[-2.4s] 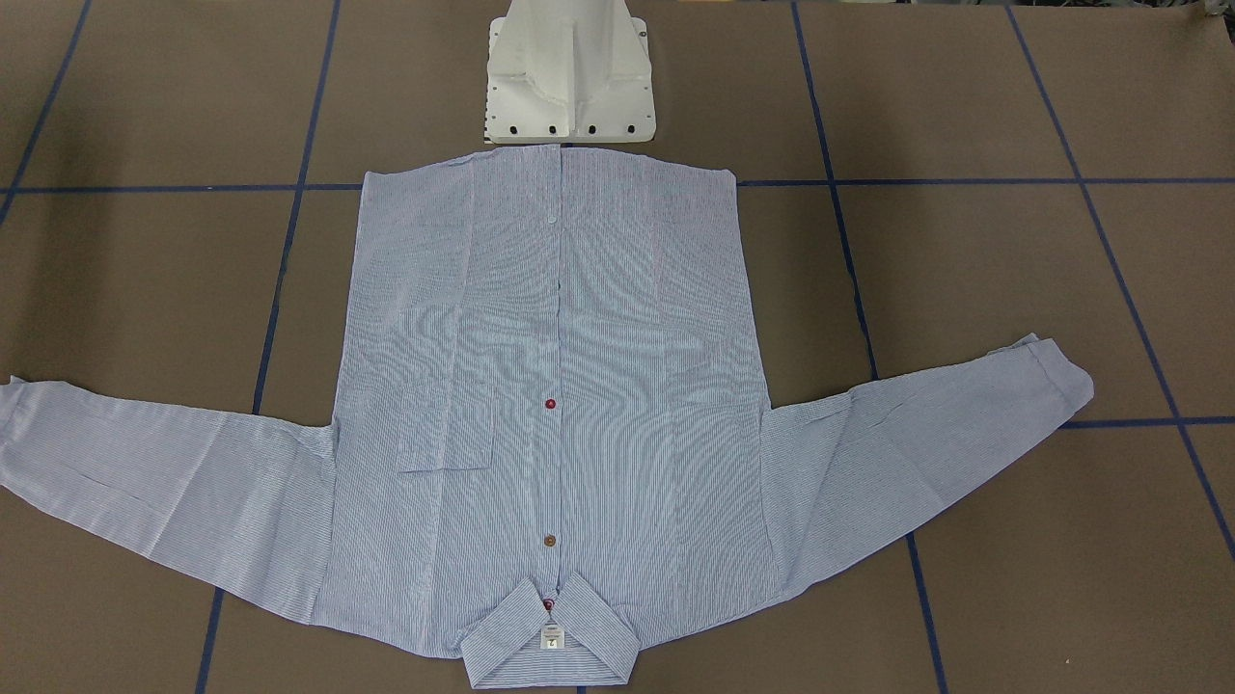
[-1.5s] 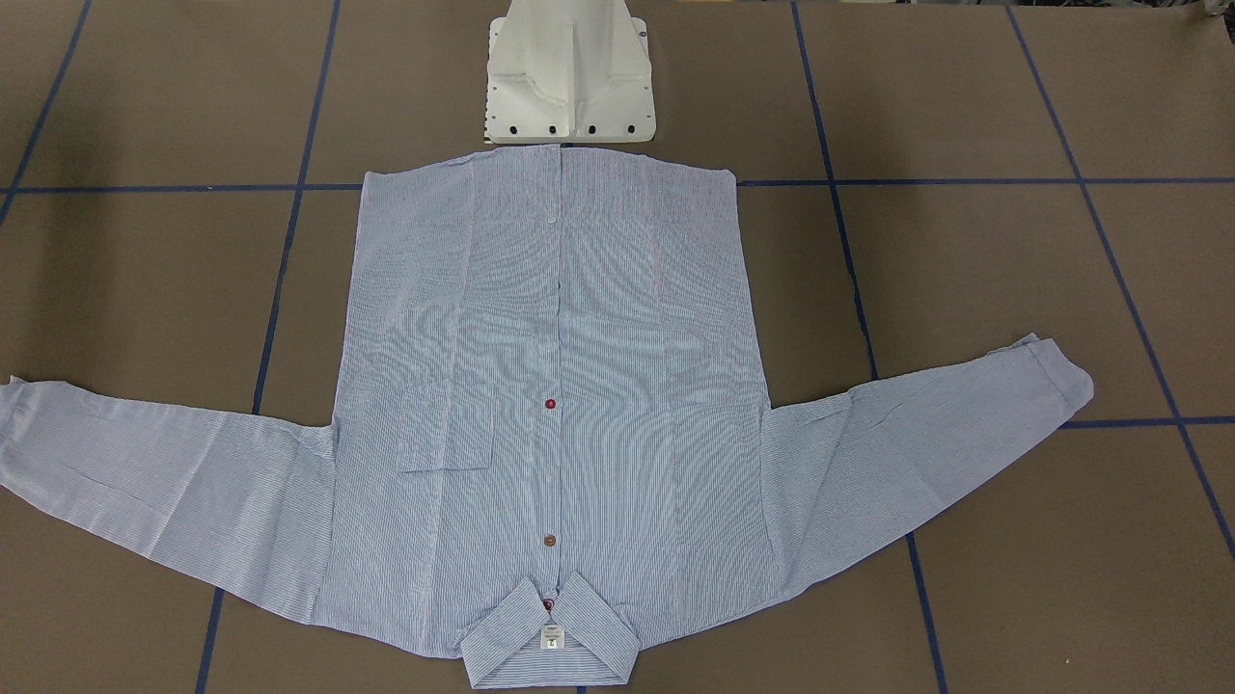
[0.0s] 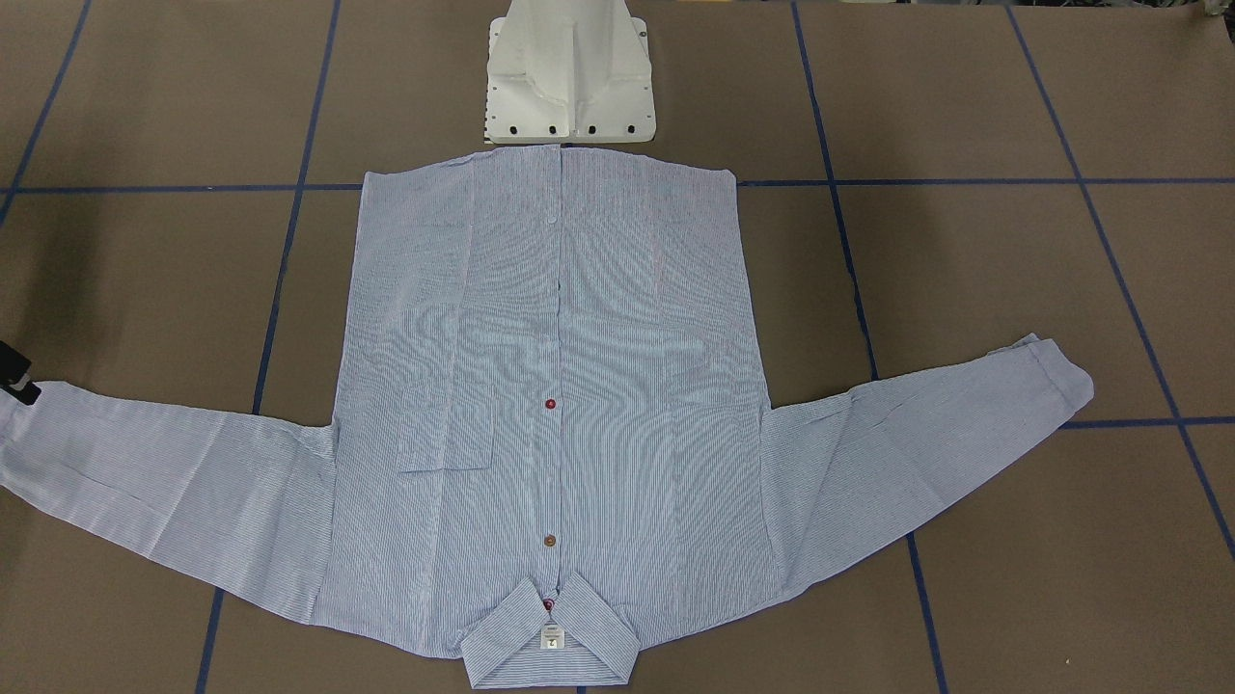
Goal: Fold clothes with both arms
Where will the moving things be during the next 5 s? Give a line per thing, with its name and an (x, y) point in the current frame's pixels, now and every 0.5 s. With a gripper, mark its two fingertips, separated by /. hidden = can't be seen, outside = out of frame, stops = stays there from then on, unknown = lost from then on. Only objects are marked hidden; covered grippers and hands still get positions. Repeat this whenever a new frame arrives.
blue striped shirt: (548, 424) (548, 424) (548, 424) (548, 424) (548, 424) (565, 423) (587, 421) (600, 419) (607, 418) stops
robot's right gripper: (35, 399)/outside (38, 406)/outside (35, 397)/outside (38, 394)/outside (35, 400)/(20, 399) (64, 411)/(54, 411) (245, 440)/(233, 439) (498, 435)/(485, 434) (605, 429)/(593, 429) (646, 435)/(623, 436) (698, 432)/(625, 437)

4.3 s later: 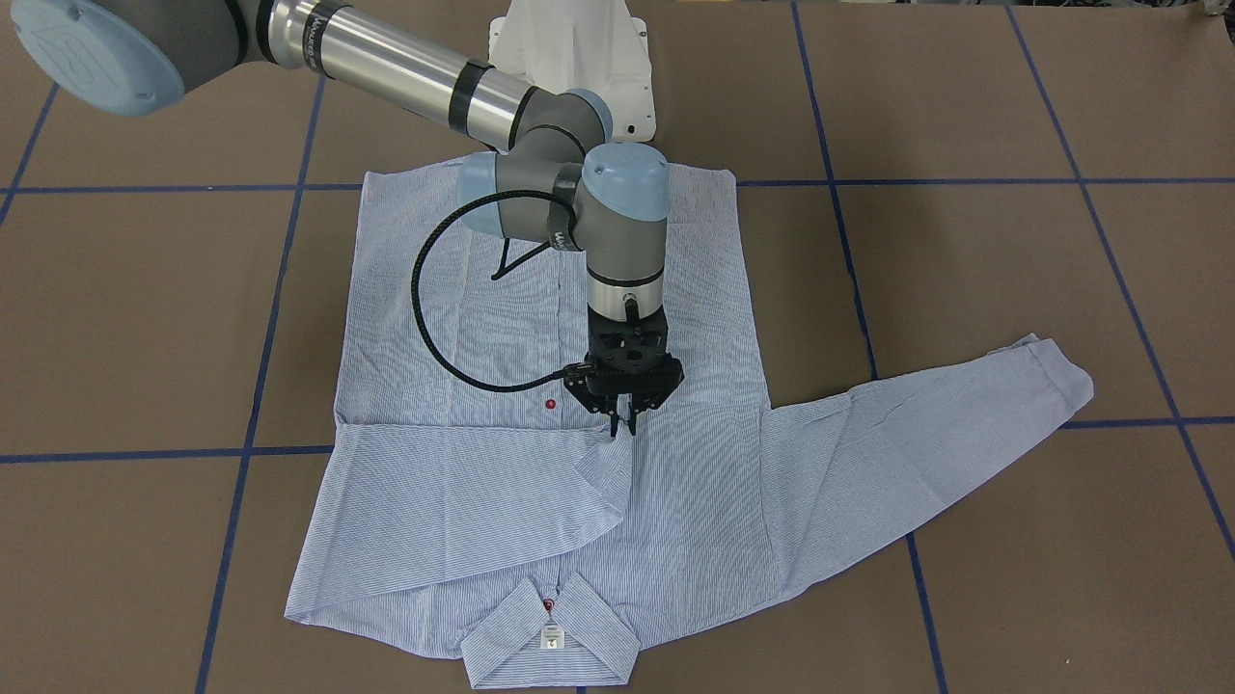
blue striped shirt: (612, 416) (612, 416) (612, 416) (612, 416) (612, 416) (612, 416) (612, 416) (612, 416) (609, 416) (606, 415) (586, 414)
robot's left gripper: outside outside outside outside (1209, 349)/(1137, 331) (1132, 357)/(1073, 344) (1072, 356)/(1024, 350) (1046, 360)/(1016, 357) (1028, 356)/(1028, 356) (994, 340)/(993, 340) (854, 359)/(854, 359)
robot's right gripper: (629, 432)/(616, 433) (688, 435)/(630, 439) (670, 451)/(594, 456) (488, 455)/(405, 467) (261, 397)/(170, 419) (163, 368)/(68, 390) stops

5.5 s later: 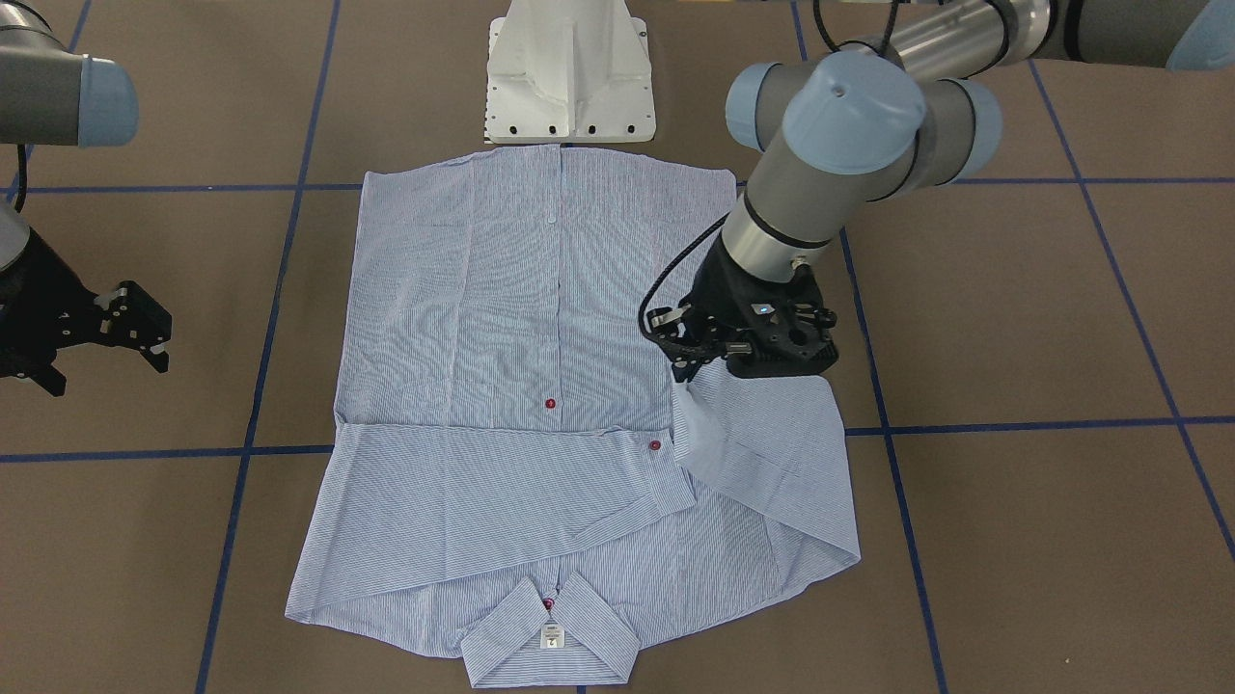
robot's left gripper: (686, 374)/(685, 374) (570, 391)/(569, 391) (531, 378)/(530, 378) (517, 371)/(495, 374) (484, 356)/(452, 360) (596, 324)/(523, 323) (728, 257)/(660, 243) (777, 221)/(718, 208) (758, 193)/(707, 184) (743, 186)/(709, 181) (745, 191)/(713, 188)
robot's right gripper: (163, 367)/(68, 389) (163, 367)/(67, 389) (163, 368)/(68, 390) (164, 368)/(69, 390) (167, 369)/(72, 390) (269, 330)/(186, 335) (358, 221)/(289, 220) (369, 185)/(307, 184) stops

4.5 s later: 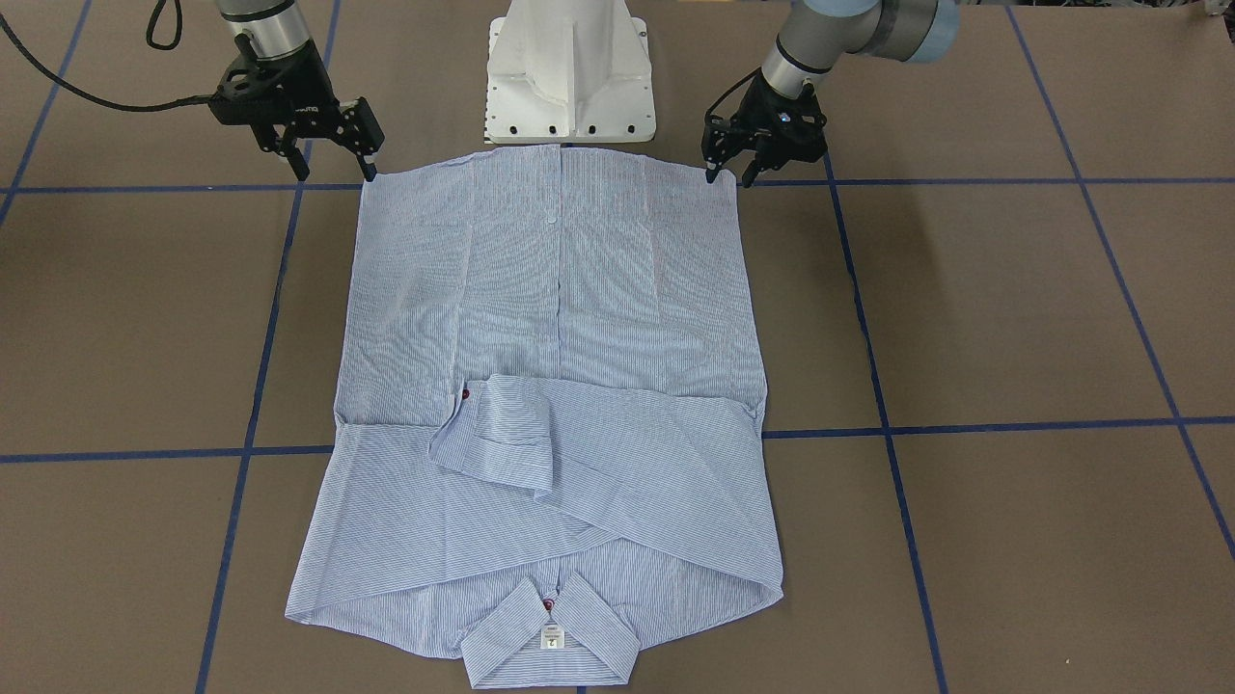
robot's left gripper: (743, 186)/(709, 181) (745, 191)/(713, 188) (736, 190)/(717, 188) (731, 184)/(716, 182) (727, 182)/(721, 181) (724, 180)/(723, 180) (720, 175)/(719, 175) stops
robot's right gripper: (371, 180)/(309, 180) (370, 180)/(308, 180) (370, 180)/(308, 180) (370, 180)/(308, 179) (367, 180)/(305, 179) (337, 172)/(278, 173) (339, 179)/(298, 175) (354, 183)/(325, 180) (372, 184)/(347, 182) (377, 181)/(360, 180) (374, 179)/(369, 178)

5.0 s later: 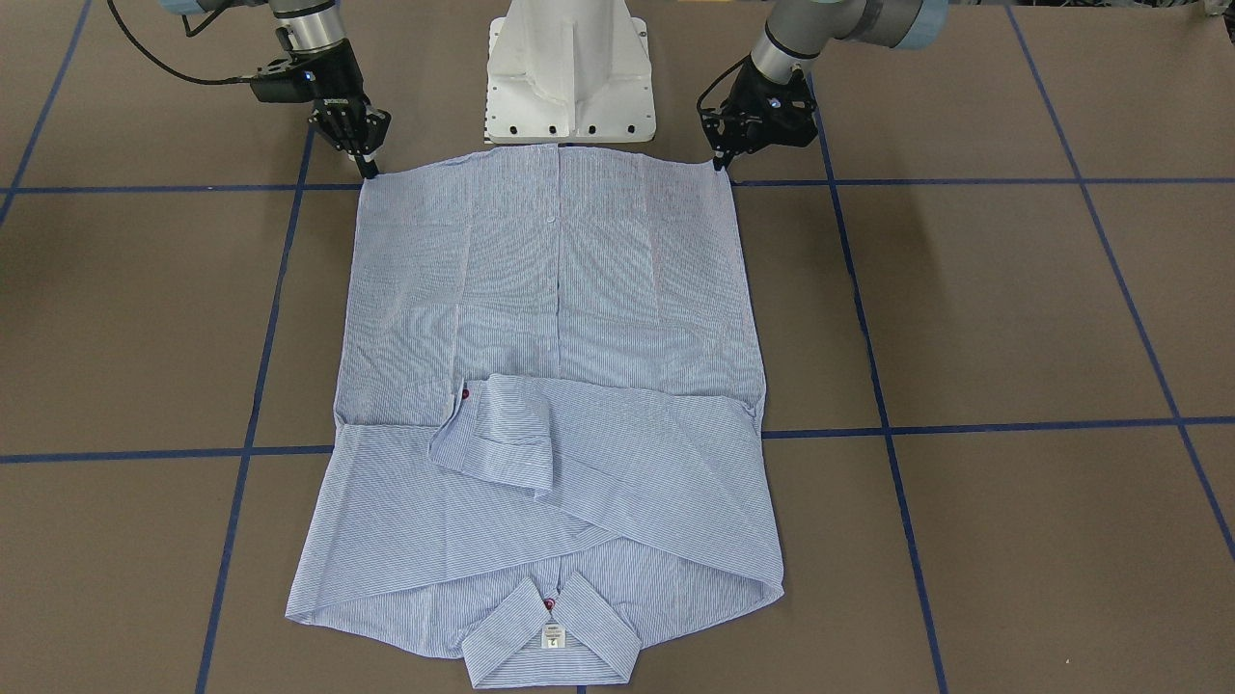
blue striped shirt: (550, 409) (557, 349) (564, 293) (568, 328) (572, 364) (575, 400) stops
robot's left gripper: (717, 169)/(717, 169) (707, 130)/(707, 130) (712, 13)/(711, 13) (732, 110)/(731, 110) (772, 241)/(771, 241) (806, 339)/(805, 339) (808, 411)/(807, 411) (809, 430)/(806, 430) (826, 392)/(774, 384) (830, 319)/(765, 302) (787, 284)/(728, 272)
robot's right gripper: (374, 178)/(370, 178) (388, 141)/(387, 141) (374, 57)/(374, 57) (365, 172)/(365, 172) (363, 298)/(362, 298) (347, 395)/(346, 394) (354, 466)/(354, 466) (353, 484)/(347, 482) (345, 493)/(291, 485) (305, 492)/(223, 488) (300, 491)/(218, 489)

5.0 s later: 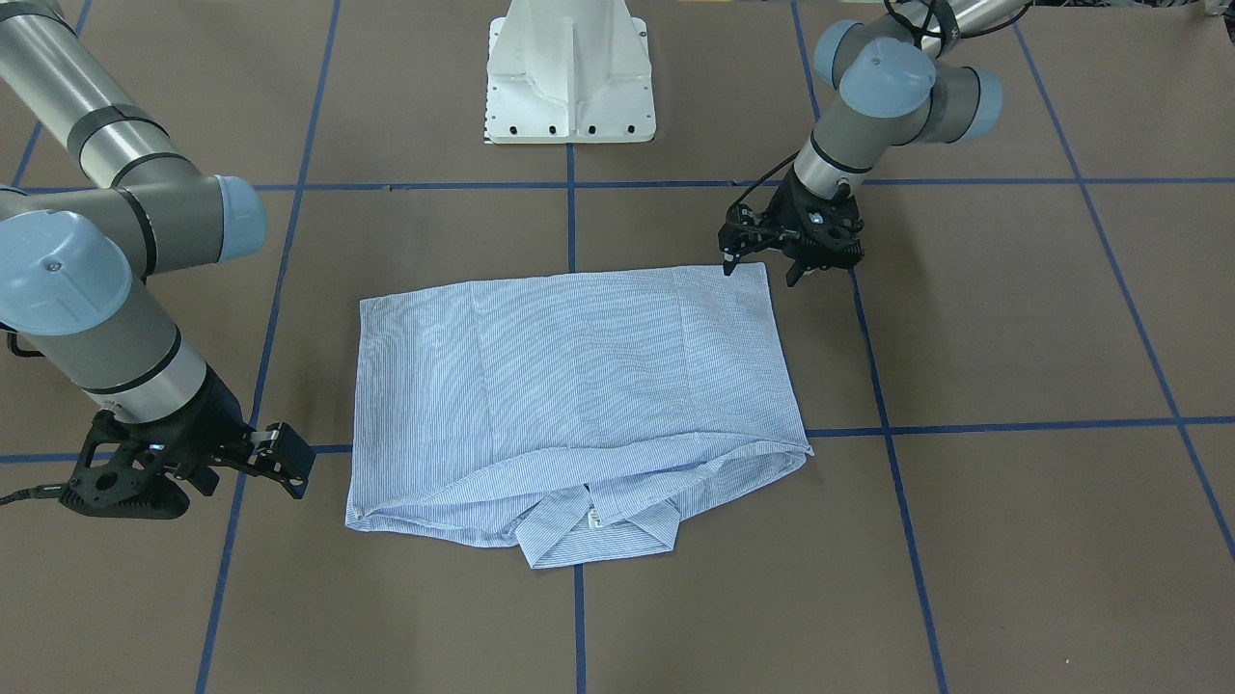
blue striped shirt: (575, 405) (575, 405) (575, 405) (575, 405) (578, 406) (593, 411) (644, 433) (699, 474) (721, 492) stops
robot's left gripper: (786, 284)/(728, 273) (786, 293)/(735, 286) (766, 285)/(730, 280) (756, 279)/(728, 275) (748, 277)/(747, 277) (785, 303)/(784, 303) (874, 399)/(873, 398) (930, 532)/(929, 532) (959, 596)/(957, 596) (1061, 593)/(984, 579) (1076, 552)/(993, 533)
robot's right gripper: (300, 491)/(218, 489) (300, 491)/(219, 489) (300, 491)/(218, 488) (300, 491)/(218, 488) (301, 491)/(219, 489) (304, 490)/(222, 488) (309, 488)/(228, 486) (314, 487)/(233, 485) (320, 486)/(239, 485) (396, 471)/(317, 466) (515, 427)/(443, 411)

